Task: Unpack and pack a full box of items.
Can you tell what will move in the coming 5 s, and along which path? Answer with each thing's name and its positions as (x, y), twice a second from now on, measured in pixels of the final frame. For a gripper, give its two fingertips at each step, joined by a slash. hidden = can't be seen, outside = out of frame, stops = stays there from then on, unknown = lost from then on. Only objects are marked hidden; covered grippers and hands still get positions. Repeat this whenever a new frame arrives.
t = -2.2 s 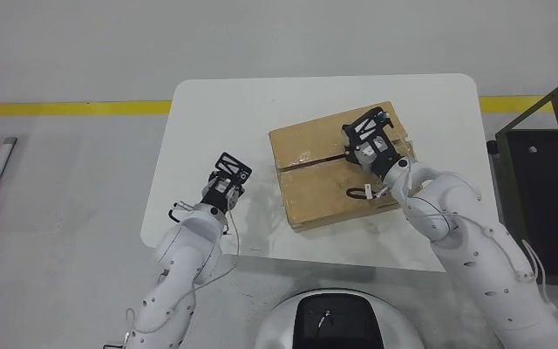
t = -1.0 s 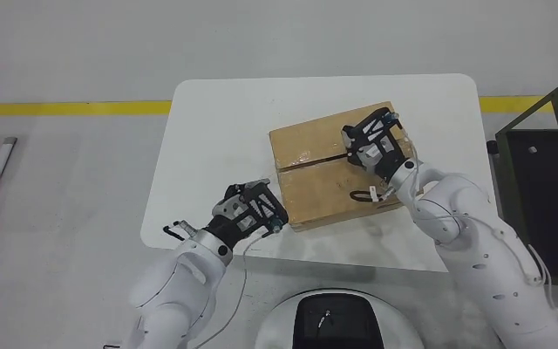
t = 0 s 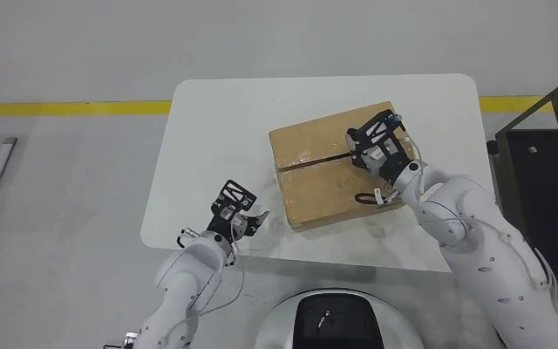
clear packing tape strip: (263, 201) (272, 200) (270, 183) (266, 169) (271, 163) (279, 148) (280, 137) (292, 132) (314, 128) (311, 129) (309, 132)
robot's left gripper: (224, 185)/(270, 216) (240, 165)/(283, 198) (254, 158)/(280, 177) (251, 157)/(270, 170) (224, 137)/(274, 165) (230, 113)/(286, 146) (229, 105)/(287, 139) (231, 93)/(295, 131) (284, 87)/(337, 137) (333, 101)/(376, 157) (296, 100)/(349, 154)
robot's right gripper: (346, 135)/(347, 135) (345, 136)/(346, 135) (342, 135)/(342, 135) (338, 136)/(339, 136) (336, 138)/(337, 138) (335, 146)/(336, 146) (339, 146)/(339, 146) (338, 148)/(338, 148) (378, 118)/(379, 118) (433, 110)/(433, 110) (415, 98)/(437, 93)

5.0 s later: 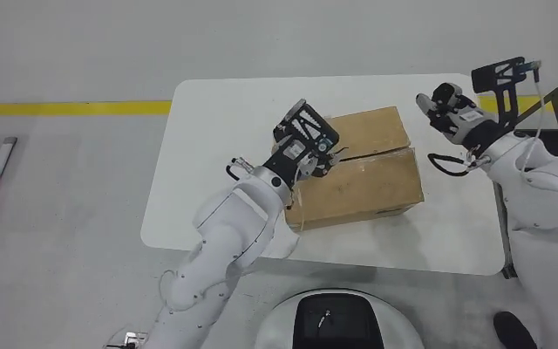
clear packing tape strip: (309, 132) (308, 133) (307, 133) (307, 134) (307, 134) (306, 135) (305, 136) (305, 137) (305, 136) (305, 133) (297, 126)
robot's left gripper: (296, 100)/(349, 154) (252, 147)/(306, 186) (233, 155)/(286, 186) (200, 166)/(256, 184) stops
robot's right gripper: (415, 98)/(437, 93) (369, 118)/(414, 90) (350, 119)/(395, 81) (322, 127)/(352, 62) (310, 141)/(316, 73) (320, 142)/(319, 86) (314, 141)/(312, 100) (321, 139)/(319, 104) (318, 135)/(320, 105) (319, 122)/(320, 121) (311, 101)/(312, 101)

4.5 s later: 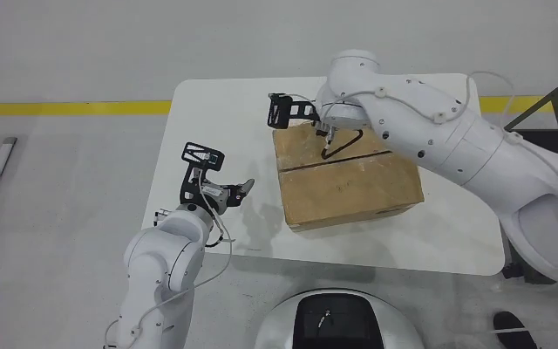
clear packing tape strip: (305, 133) (297, 126) (289, 119) (281, 112) (271, 107) (266, 113) (289, 120) (326, 134) (338, 150) (345, 153) (346, 154)
robot's left gripper: (200, 166)/(256, 184) (200, 166)/(256, 184) (209, 165)/(264, 185) (231, 168)/(282, 189) (239, 162)/(289, 184) (235, 162)/(286, 182) (233, 164)/(284, 184) (234, 164)/(285, 185) (234, 164)/(286, 186) (234, 165)/(286, 186) (228, 154)/(283, 176)
robot's right gripper: (319, 122)/(320, 121) (311, 101)/(312, 101) (290, 110)/(291, 110) (284, 111)/(284, 111) (270, 108)/(270, 108) (259, 110)/(259, 110) (298, 116)/(298, 116) (336, 132)/(336, 132) (344, 147)/(344, 147) (353, 149)/(353, 149) (352, 149)/(352, 149)

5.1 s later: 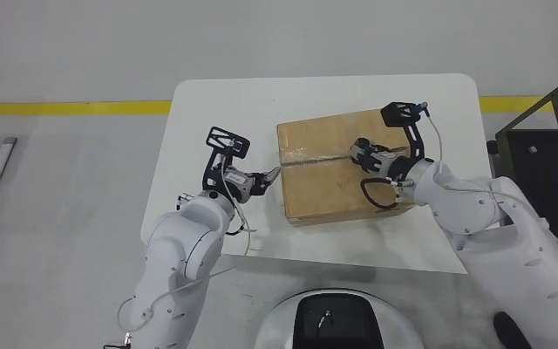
robot's left gripper: (228, 151)/(283, 173) (285, 144)/(292, 148) (300, 154)/(300, 154) (301, 157)/(301, 157) (299, 155)/(299, 155) (297, 153)/(306, 159) (271, 139)/(319, 168) (221, 160)/(277, 178) stops
robot's right gripper: (351, 149)/(351, 149) (354, 150)/(355, 150) (353, 154)/(353, 154) (355, 154)/(355, 154) (357, 141)/(388, 144) (437, 102)/(470, 121) (377, 123)/(397, 124) (328, 145)/(328, 145) (357, 146)/(357, 145) (382, 125)/(382, 125) (331, 144)/(331, 144)

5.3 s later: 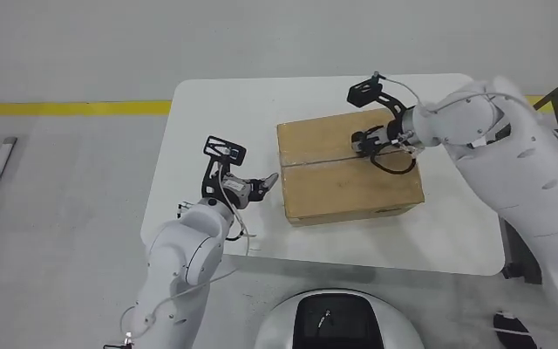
robot's left gripper: (225, 158)/(280, 178) (230, 157)/(285, 178) (230, 157)/(285, 178) (230, 156)/(285, 178) (232, 157)/(287, 179) (192, 161)/(251, 173) (189, 169)/(248, 180) (196, 166)/(254, 179) (202, 163)/(259, 177) (211, 160)/(267, 177) (220, 159)/(276, 177)
robot's right gripper: (352, 149)/(352, 148) (388, 149)/(388, 149) (410, 115)/(410, 115) (369, 153)/(369, 153) (399, 139)/(399, 139) (301, 162)/(301, 162) (274, 168)/(275, 168) (287, 163)/(288, 163) (304, 160)/(305, 160) (325, 160)/(325, 160) (348, 154)/(348, 154)

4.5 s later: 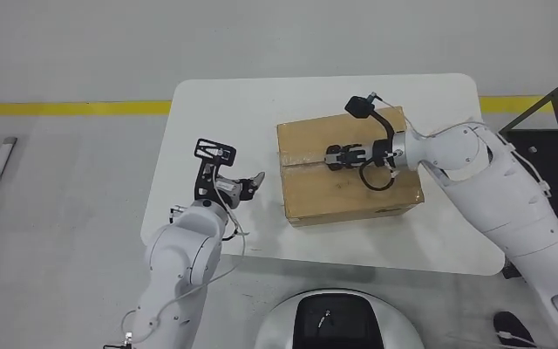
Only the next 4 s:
brown cardboard box: (349, 166) (349, 166) (349, 166) (349, 166) (343, 169) (331, 170) (316, 169) (310, 168) (310, 168)
clear packing tape strip: (345, 157) (345, 157) (346, 157) (347, 158) (342, 160) (331, 161) (317, 159) (311, 159) (311, 159)
robot's left gripper: (211, 160)/(267, 177) (220, 159)/(276, 177) (229, 160)/(284, 179) (233, 160)/(288, 180) (223, 158)/(280, 177) (193, 148)/(257, 164) (196, 139)/(265, 157) (203, 132)/(274, 155) (203, 132)/(274, 155)
robot's right gripper: (325, 160)/(325, 160) (348, 154)/(348, 154) (374, 151)/(375, 151) (422, 131)/(422, 131) (442, 153)/(443, 152) (377, 169)/(377, 169) (440, 117)/(441, 117) (481, 124)/(493, 120) (452, 143)/(535, 116)

